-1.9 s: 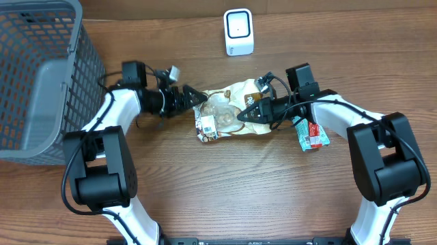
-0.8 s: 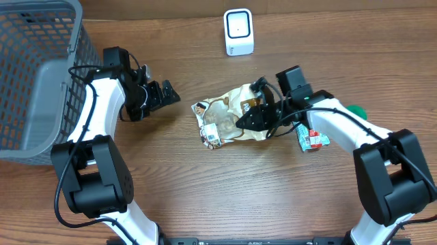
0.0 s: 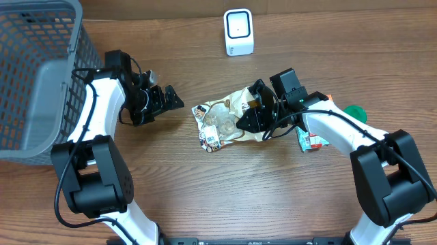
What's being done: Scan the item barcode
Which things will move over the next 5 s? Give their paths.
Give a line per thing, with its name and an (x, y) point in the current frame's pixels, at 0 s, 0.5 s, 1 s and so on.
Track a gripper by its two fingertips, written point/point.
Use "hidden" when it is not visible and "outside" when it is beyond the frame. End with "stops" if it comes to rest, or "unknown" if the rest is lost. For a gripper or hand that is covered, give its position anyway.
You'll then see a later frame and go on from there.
beige snack pouch with brown label: (230, 118) (230, 118) (230, 118) (231, 95) (235, 55) (240, 8) hidden hidden hidden (231, 14) (228, 18)
robot's right gripper: (238, 126)/(245, 124) (239, 125)/(244, 124) (239, 125)/(244, 124) (236, 112)/(242, 110) (246, 56)/(255, 52) (247, 20)/(256, 13) (237, 15)/(244, 8) (238, 10)/(243, 4) (238, 16)/(243, 10) (238, 25)/(243, 20) (233, 31)/(238, 25)

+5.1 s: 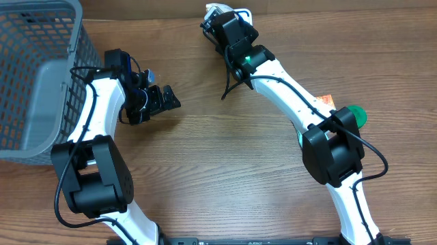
beige snack pouch with brown label: (227, 19) (232, 2) (282, 103) (308, 116) (308, 109) (311, 99) (299, 100) (295, 101) (283, 98) stops
robot's left gripper: (152, 117)/(178, 105) (152, 117)/(178, 105) (152, 118)/(178, 106) (152, 117)/(178, 105) (152, 117)/(178, 105) (152, 117)/(178, 105) (148, 110)/(174, 99) (169, 105)/(190, 97) (225, 106)/(233, 111) (268, 111)/(267, 124) (269, 117)/(269, 117)
robot's right gripper: (234, 30)/(239, 25) (246, 29)/(253, 23) (285, 108)/(292, 104) (291, 103)/(323, 90) (285, 98)/(319, 86) (284, 81)/(323, 72) (274, 87)/(307, 78) (270, 88)/(301, 79) (260, 86)/(285, 76) (257, 89)/(279, 78) (259, 87)/(282, 75)

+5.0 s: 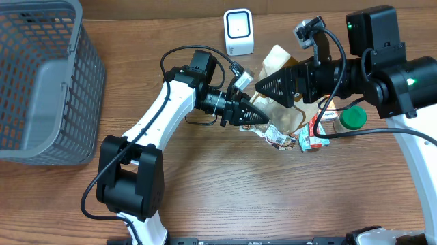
beige snack pouch with brown label: (284, 101) (290, 105) (287, 112) (285, 123) (283, 131) (280, 137) stops
robot's left gripper: (269, 117)/(269, 117) (268, 121)/(268, 122) (261, 129)/(261, 129) (269, 129)/(274, 133) (249, 123)/(274, 130) (200, 110)/(230, 110) (192, 108)/(222, 109) stops
robot's right gripper: (259, 87)/(282, 75) (273, 74)/(307, 64) (296, 61)/(336, 52) (298, 67)/(338, 59) (299, 74)/(340, 67) (321, 76)/(321, 76) (335, 82)/(335, 82) (334, 94)/(344, 96) (318, 91)/(361, 101) (318, 91)/(361, 100) (333, 91)/(378, 103)

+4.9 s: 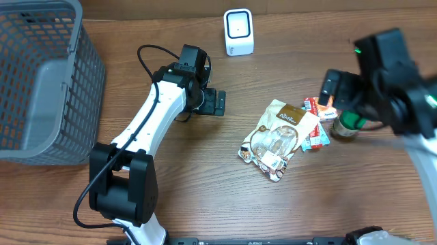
robot's left gripper: (191, 108)/(222, 109) (191, 108)/(222, 109) (191, 108)/(222, 109) (191, 108)/(222, 109) (191, 108)/(222, 109) (191, 108)/(222, 109) (191, 108)/(222, 109) (191, 108)/(222, 109) (189, 108)/(220, 108) (183, 92)/(217, 93) (86, 127)/(140, 129)
robot's right gripper: (324, 89)/(367, 100) (380, 122)/(428, 135) (423, 174)/outside (394, 151)/outside (358, 135)/(401, 126) (337, 134)/(375, 128) (319, 144)/(355, 135) stops

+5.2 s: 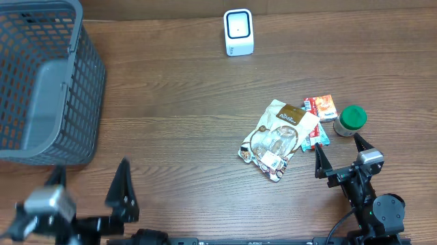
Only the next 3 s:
robot's left gripper: (69, 165)/(122, 160) (68, 160)/(114, 157) (101, 136)/(141, 135) (131, 140)/(164, 136) (138, 145)/(173, 143) stops

